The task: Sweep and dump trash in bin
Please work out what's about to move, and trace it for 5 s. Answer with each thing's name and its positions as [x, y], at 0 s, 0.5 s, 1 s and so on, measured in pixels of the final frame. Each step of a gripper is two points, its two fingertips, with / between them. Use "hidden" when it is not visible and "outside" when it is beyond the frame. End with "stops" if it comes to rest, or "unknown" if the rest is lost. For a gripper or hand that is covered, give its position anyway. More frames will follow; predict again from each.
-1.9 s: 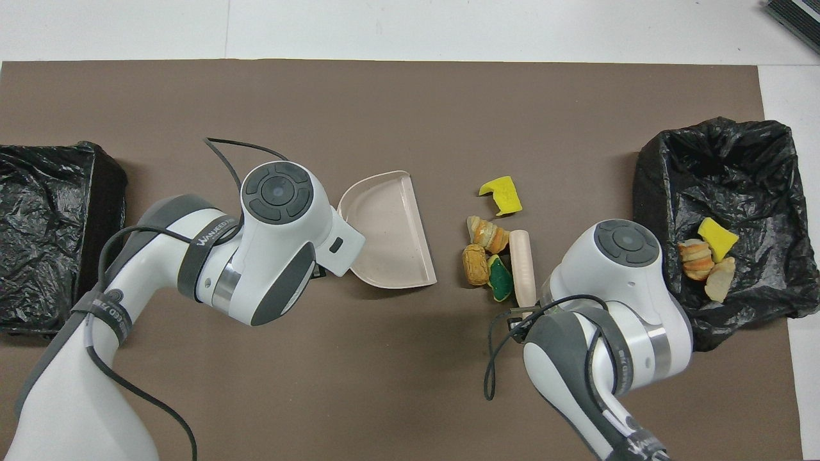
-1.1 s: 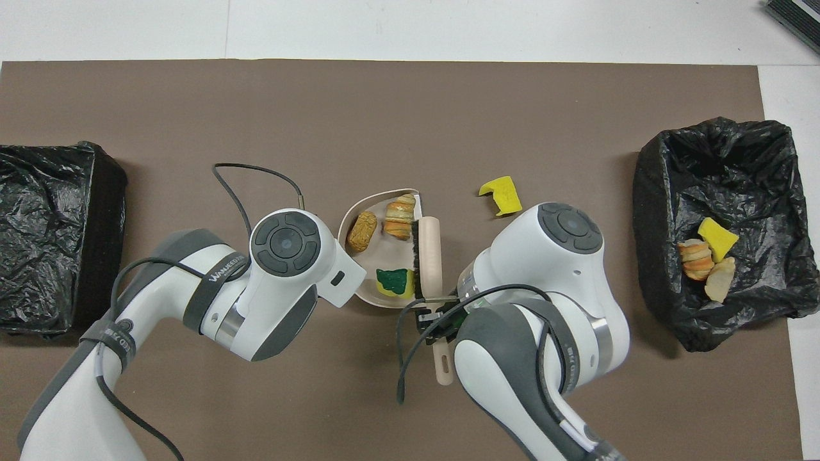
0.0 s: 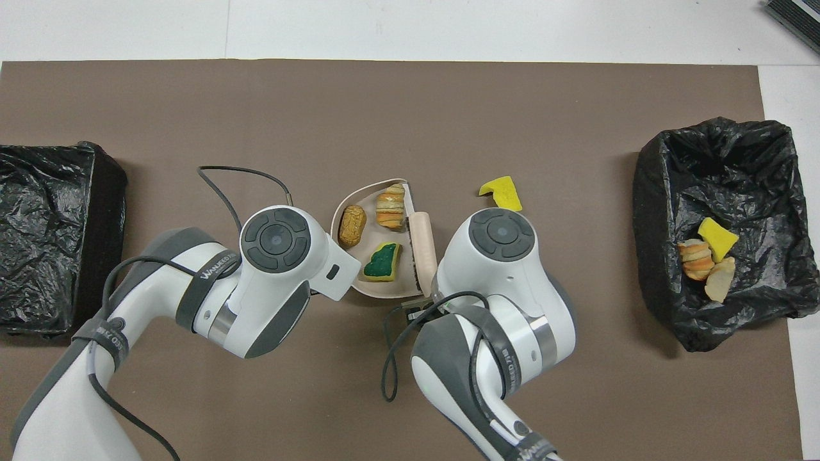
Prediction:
beige dustpan: [374, 242] [374, 242] [375, 241] [375, 238] [375, 236] [374, 234] [371, 234] [342, 224] [258, 207] [111, 204] [19, 227]
beige hand brush: [429, 287] [419, 314] [454, 314] [517, 267] [531, 242] [504, 241] [437, 273] [443, 305] [441, 351] [445, 363] [442, 364]
striped croissant piece: [391, 207] [391, 207] [389, 206] [387, 203] [384, 199] [382, 197] [380, 197] [357, 188] [277, 167] [119, 159] hidden
brown bread nugget: [351, 225] [351, 225] [350, 225] [349, 223] [348, 221] [346, 219] [344, 219] [316, 208] [231, 191] [75, 192] hidden
green and yellow sponge piece: [381, 261] [376, 266] [375, 265] [375, 261] [376, 257] [377, 255] [370, 258] [338, 248] [255, 235] [104, 237] hidden
yellow sponge piece: [502, 195] [502, 195] [502, 195] [502, 195] [490, 200] [468, 209] [391, 239] [366, 231] [285, 216] [134, 213] [26, 234]
robot's left gripper: [313, 262]/[310, 246] [313, 262]/[310, 246] [313, 262]/[309, 246] [314, 261]/[309, 245] [315, 261]/[309, 246] [315, 262]/[309, 247] [307, 259]/[303, 244] [275, 242]/[271, 225] [134, 231]/[129, 212] outside outside
robot's right gripper: [446, 324]/[433, 326] [432, 357]/[419, 359] [457, 377]/[443, 379] [568, 283]/[554, 287] [563, 248]/[551, 254] [464, 290]/[452, 294] [461, 318]/[447, 320] [451, 363]/[436, 364] [458, 409]/[444, 410] [456, 405]/[442, 406] [453, 405]/[438, 406]

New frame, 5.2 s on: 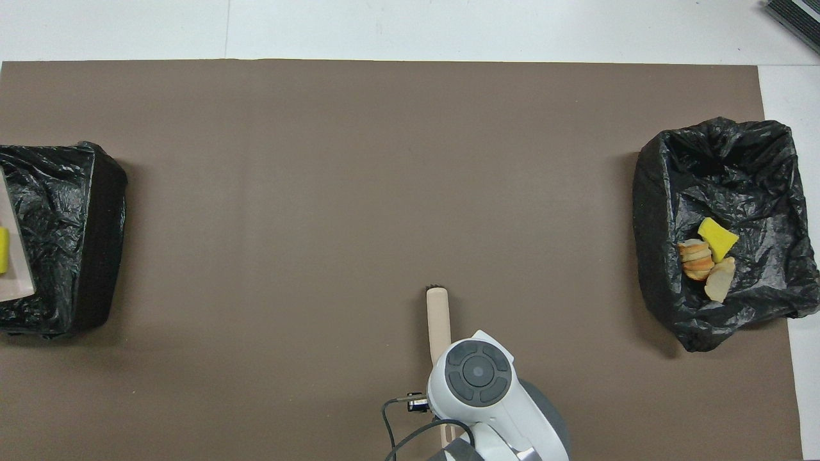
beige dustpan: [0, 243] [6, 230] [11, 218] [60, 197] [198, 168] [313, 161] [385, 169] [412, 173] [417, 176] stops
yellow sponge piece: [0, 250] [8, 266] [15, 282] [20, 293] [20, 293] [20, 293] [20, 293] [20, 293] [20, 293] [20, 293] hidden
robot's left gripper: outside outside outside outside [150, 226]/[132, 215] [312, 227]/[294, 223] [401, 226]/[384, 226] [432, 228]/[416, 229] [442, 220]/[401, 222] [378, 196]/[323, 188] [247, 208]/[181, 190]
robot's right gripper: [458, 404]/[431, 406] [473, 364]/[423, 366] [542, 278]/[487, 274] [666, 232]/[601, 227] [794, 241]/[718, 229] outside/[764, 239] outside/[754, 234] stops

